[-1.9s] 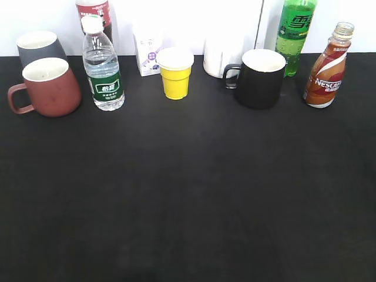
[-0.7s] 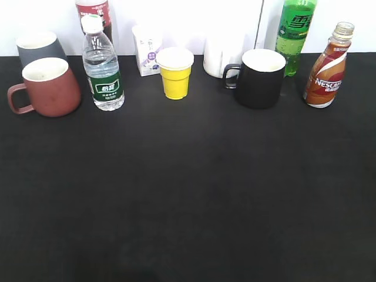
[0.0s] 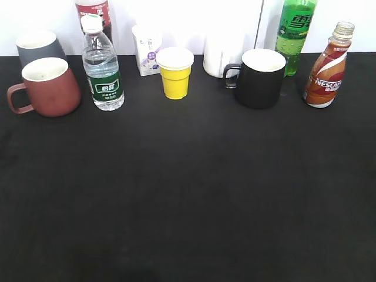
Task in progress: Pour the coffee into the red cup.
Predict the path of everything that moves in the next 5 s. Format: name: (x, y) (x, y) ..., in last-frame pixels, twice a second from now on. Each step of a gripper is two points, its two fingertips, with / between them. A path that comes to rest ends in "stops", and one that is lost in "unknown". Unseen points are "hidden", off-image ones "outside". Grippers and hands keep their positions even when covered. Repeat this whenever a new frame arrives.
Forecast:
red mug: (49, 88) (49, 88) (49, 86) (48, 83) (47, 80) (42, 92) (49, 109) (52, 110) (51, 110) (50, 109) (55, 114)
Nescafe coffee bottle: (328, 69) (328, 69) (328, 69) (328, 69) (328, 69) (328, 69) (328, 69) (328, 69) (329, 68) (331, 67) (335, 65)
robot's left gripper: outside outside/(12, 111) (3, 93)/(21, 91) (14, 91)/(25, 90) (33, 85)/(35, 85) (4, 81)/(6, 81) (24, 96)/(27, 96) stops
robot's right gripper: outside outside outside outside outside outside outside (375, 68)/outside (321, 92)/(355, 90) (308, 88)/(338, 86) (306, 86)/(331, 84)

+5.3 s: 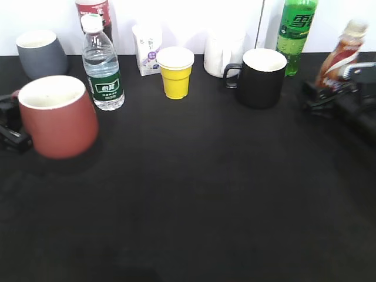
red mug: (57, 116) (119, 156) (120, 153) (120, 153) (121, 162) (121, 164) stops
Nescafe coffee bottle: (337, 65) (278, 54) (196, 52) (174, 62) (168, 73) (167, 79) (167, 83) (167, 82) (166, 83) stops
robot's left gripper: (31, 99)/(33, 100) (100, 123)/(102, 124) (101, 120)/(103, 121) (101, 119)/(103, 121) (104, 125)/(106, 127) stops
robot's right gripper: (310, 87)/(336, 85) (235, 86)/(262, 75) (171, 86)/(194, 64) (165, 90)/(182, 59) (168, 79)/(176, 44) (174, 75)/(177, 41) (174, 75)/(177, 41) (174, 74)/(176, 40) stops

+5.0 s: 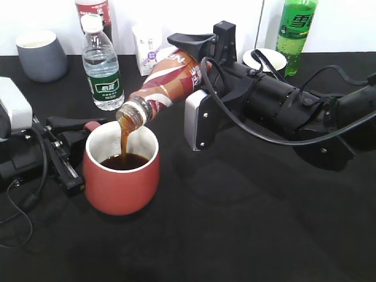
red mug: (121, 167) (121, 167) (121, 167) (121, 167) (121, 166) (119, 162) (66, 102) (42, 86) (50, 78) (54, 80) (54, 80)
Nescafe coffee bottle: (166, 86) (166, 85) (166, 85) (166, 85) (167, 78) (174, 52) (191, 42) (194, 39) (195, 38) (204, 32) (250, 22)
robot's left gripper: (104, 126)/(107, 128) (104, 125)/(107, 128) (104, 126)/(107, 129) (104, 126)/(107, 129) (104, 126)/(107, 129) (101, 122)/(104, 125) (36, 92)/(40, 93) outside (24, 77)/(28, 76) (13, 91)/(27, 90) outside/(7, 66)
robot's right gripper: (175, 72)/(175, 39) (175, 71)/(175, 38) (175, 70)/(175, 37) (175, 70)/(174, 37) (174, 70)/(176, 36) (167, 70)/(183, 36) (164, 64)/(188, 41) (167, 61)/(192, 39) (169, 59)/(194, 38) (170, 58)/(196, 37) (220, 35)/(251, 25)

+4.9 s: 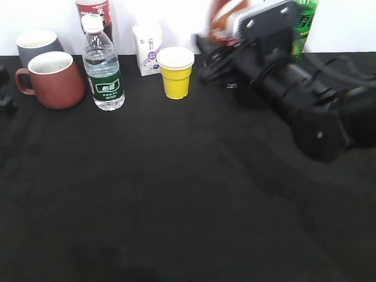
Nescafe coffee bottle: (228, 21) (319, 25) (346, 39) (323, 63) (322, 64) stops
robot's left gripper: outside/(4, 74) outside/(11, 67) outside/(15, 68) (1, 67)/(18, 69) (1, 67)/(19, 69) outside/(4, 57) outside outside stops
robot's right gripper: (199, 40)/(228, 27) (319, 31)/(351, 29) (307, 61)/(334, 59) (299, 79)/(328, 78) (306, 100)/(336, 99) (329, 79)/(363, 75) (352, 145)/outside outside stops

